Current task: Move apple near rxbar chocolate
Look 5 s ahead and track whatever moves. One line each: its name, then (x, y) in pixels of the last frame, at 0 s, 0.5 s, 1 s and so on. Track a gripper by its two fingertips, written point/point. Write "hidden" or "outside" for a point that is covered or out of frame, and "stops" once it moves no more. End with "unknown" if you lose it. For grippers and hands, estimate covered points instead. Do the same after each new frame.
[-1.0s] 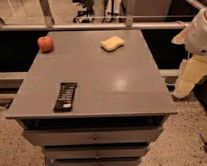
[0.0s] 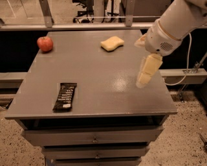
robot gripper with yellow fingers: (140, 86)/(135, 44) (120, 77)/(119, 38) (111, 73)/(113, 35) (97, 63)/(103, 29) (79, 51)/(89, 20) (70, 52)/(81, 23) (62, 53)/(73, 25) (50, 54)/(62, 27) (41, 55)/(53, 28) (37, 54)/(50, 31) (36, 50)/(45, 36)

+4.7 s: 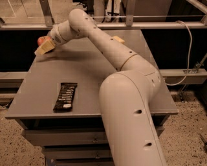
red apple: (46, 44) (45, 44) (48, 43) (52, 40) (56, 38) (66, 48) (73, 56) (76, 65) (77, 74) (78, 80) (80, 82)
robot gripper with yellow fingers: (36, 53)/(48, 33) (37, 49)/(43, 37) (40, 46)/(46, 36) (45, 44)/(51, 32) (49, 42)/(56, 28) (59, 54)/(65, 38) (66, 63)/(71, 45) (70, 73)/(72, 54) (72, 83)/(72, 63) (73, 90)/(72, 70) (76, 93)/(74, 72)

